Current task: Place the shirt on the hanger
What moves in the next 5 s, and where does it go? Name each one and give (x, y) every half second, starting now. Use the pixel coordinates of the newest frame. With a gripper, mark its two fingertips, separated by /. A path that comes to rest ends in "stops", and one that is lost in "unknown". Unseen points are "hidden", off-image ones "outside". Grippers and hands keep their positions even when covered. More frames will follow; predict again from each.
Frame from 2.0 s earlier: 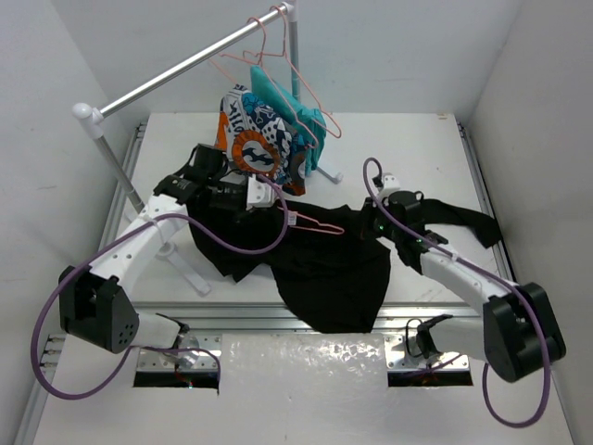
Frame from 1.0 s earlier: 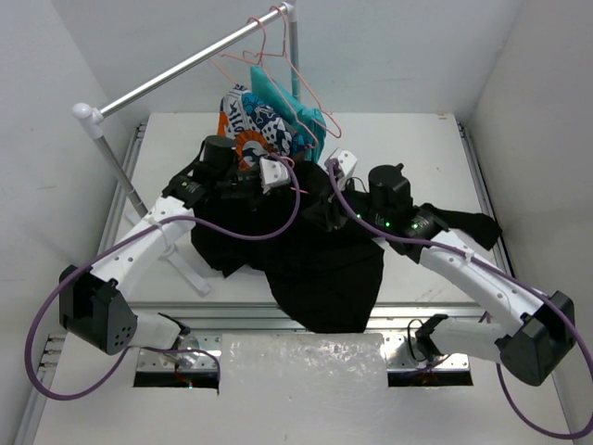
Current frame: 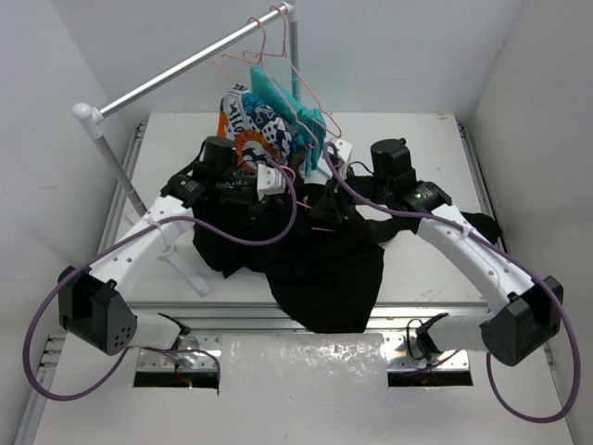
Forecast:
black shirt: (309, 241) (311, 241) (311, 241) (315, 238) (316, 236) (317, 233) (317, 232) (317, 236) (320, 247) stops
pink wire hanger: (294, 210) (295, 212) (317, 202) (333, 193) (335, 189) (339, 182) (338, 178) (329, 185) (304, 197) (296, 196) (294, 192)
robot's left gripper: (293, 205)/(293, 205) (290, 201)/(290, 201) (280, 199)/(280, 205) (267, 177)/(268, 203) (249, 183)/(254, 214) (237, 198)/(237, 198) (229, 202)/(229, 202) (239, 185)/(242, 211) (273, 180)/(270, 214) (283, 203)/(283, 203) (278, 199)/(278, 199)
robot's right gripper: (310, 212)/(314, 203) (297, 217)/(297, 217) (328, 209)/(328, 209) (343, 204)/(343, 204) (346, 198)/(346, 198) (351, 192)/(351, 192) (358, 183)/(358, 183) (348, 197)/(348, 197) (322, 208)/(322, 208) (310, 206)/(310, 206) (313, 200)/(330, 179)

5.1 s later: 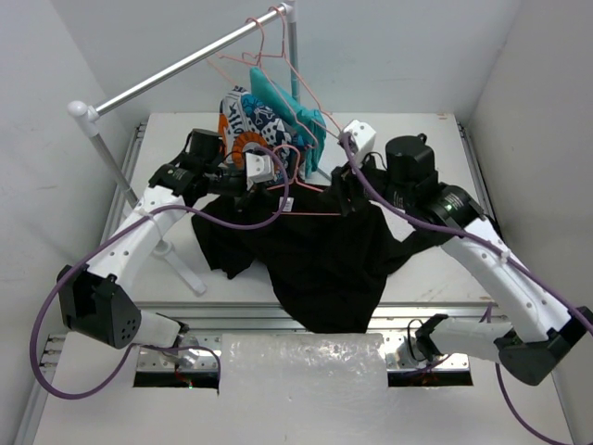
black shirt: (319, 247) (321, 245) (321, 243) (317, 241) (317, 243) (319, 248) (321, 248) (320, 246) (314, 240) (287, 223) (260, 213)
pink wire hanger: (294, 192) (296, 192) (296, 189) (293, 184) (296, 189) (295, 197) (295, 197) (292, 194) (281, 182) (247, 147) (228, 120)
robot's left gripper: (277, 198)/(277, 199) (278, 198)/(278, 198) (279, 196)/(279, 197) (279, 191)/(279, 191) (282, 199)/(282, 199) (283, 203)/(283, 203) (281, 201)/(281, 201) (274, 180)/(279, 213) (208, 150)/(242, 176) (177, 159)/(217, 177) (184, 162)/(223, 180)
robot's right gripper: (321, 194)/(334, 182) (355, 204)/(374, 204) (352, 205)/(352, 205) (320, 222)/(324, 219) (332, 198)/(349, 167) (342, 219)/(353, 193) (318, 213)/(318, 213) (315, 213)/(315, 213) (303, 201)/(303, 200) (258, 143)/(259, 143) (245, 147)/(246, 146)

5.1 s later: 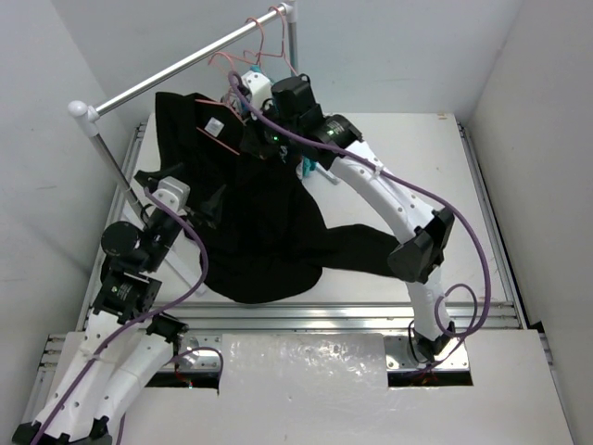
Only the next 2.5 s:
black shirt: (257, 211) (243, 198) (239, 194) (243, 198) stops
pink wire hanger: (225, 116) (210, 102) (207, 99) (212, 102) stops
robot's left gripper: (186, 164)/(224, 182) (187, 172)/(225, 190) (185, 179)/(222, 196) (188, 182)/(225, 199) (201, 200)/(234, 216) (201, 214)/(232, 229)
robot's right gripper: (242, 145)/(242, 144) (228, 123)/(229, 123) (221, 125)/(221, 125) (227, 134)/(251, 113) (274, 208)/(291, 175) (352, 249)/(382, 244)

